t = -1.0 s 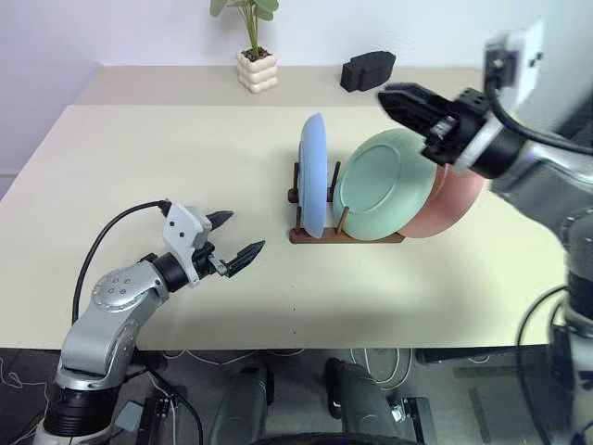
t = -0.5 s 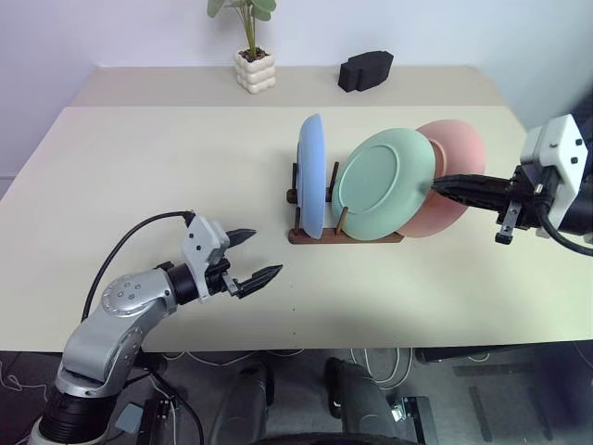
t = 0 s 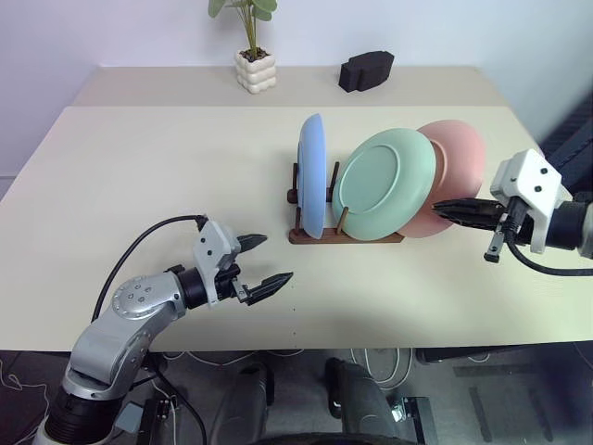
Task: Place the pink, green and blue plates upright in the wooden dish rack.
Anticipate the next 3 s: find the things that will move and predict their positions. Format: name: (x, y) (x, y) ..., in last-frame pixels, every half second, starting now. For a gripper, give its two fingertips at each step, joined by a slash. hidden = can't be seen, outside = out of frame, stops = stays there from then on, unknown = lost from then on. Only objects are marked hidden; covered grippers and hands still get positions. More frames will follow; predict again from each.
green plate: (385, 184) (378, 179) (364, 176) stops
pink plate: (435, 179) (435, 179) (435, 179) (440, 181) (436, 180) (420, 177) (418, 177)
left gripper: (268, 237)/(294, 273) (268, 241)/(294, 275) (266, 243)/(293, 277) (281, 238)/(305, 277) (296, 242)/(320, 283) (294, 238)/(320, 277) (273, 232)/(300, 268)
right gripper: (434, 205)/(432, 209) (410, 194)/(410, 200) (388, 195)/(386, 199) (471, 159)/(468, 164) (485, 185)/(483, 189) (452, 167)/(451, 172) (467, 173)/(464, 177)

